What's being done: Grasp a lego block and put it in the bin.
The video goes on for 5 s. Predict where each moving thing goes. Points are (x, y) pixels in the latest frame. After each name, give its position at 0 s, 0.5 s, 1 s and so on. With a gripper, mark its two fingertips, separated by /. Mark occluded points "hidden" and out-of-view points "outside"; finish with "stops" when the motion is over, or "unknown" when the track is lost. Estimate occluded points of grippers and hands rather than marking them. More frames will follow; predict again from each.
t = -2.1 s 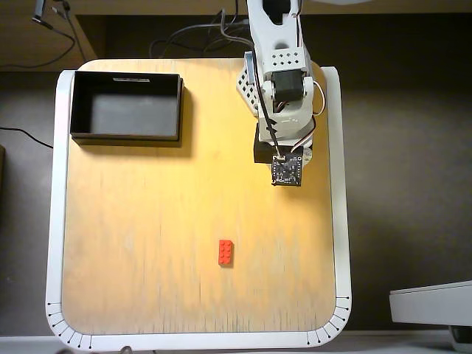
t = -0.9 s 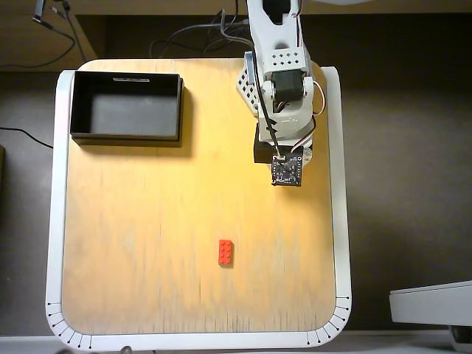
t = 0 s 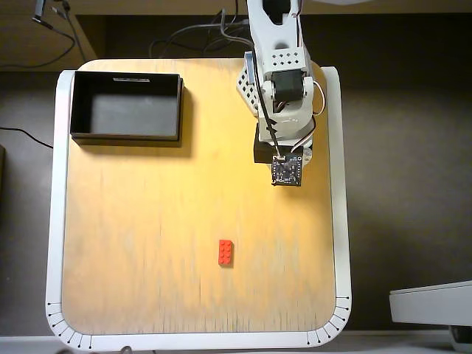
gripper: (328, 247)/(328, 247) (328, 247)/(328, 247) (328, 247)/(328, 247) (329, 247)/(328, 247) (327, 247)/(327, 247) (297, 274)/(297, 274) (225, 322)/(225, 321) (197, 349)/(200, 342) outside/(204, 345) outside/(204, 348) outside/(205, 348)

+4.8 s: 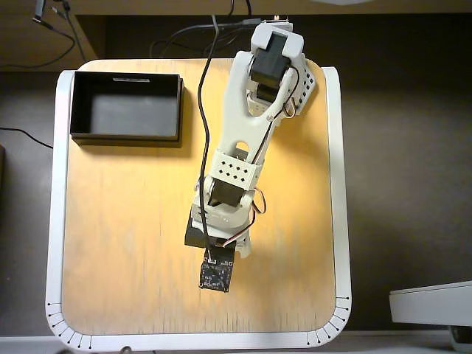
red lego brick: hidden hidden hidden hidden hidden hidden (170, 194) (122, 127) (119, 95) (124, 102) (125, 105)
gripper: outside/(205, 348) outside/(204, 350) outside outside outside (181, 345)/(183, 341) (84, 259)/(87, 257) (6, 134)/(11, 136) outside/(3, 108) (10, 116)/(16, 118) (12, 114)/(18, 116)

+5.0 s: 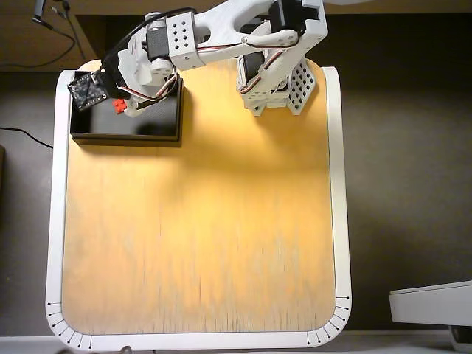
gripper: (12, 114)/(18, 116) (10, 93)/(24, 103) (4, 101)/(24, 115) (73, 159)/(74, 173) (193, 215)/(182, 234) (275, 226)/(266, 243) (283, 231)/(282, 234) (294, 239)/(294, 239) (309, 247)/(309, 247) (315, 249)/(315, 249) (321, 248)/(321, 248)

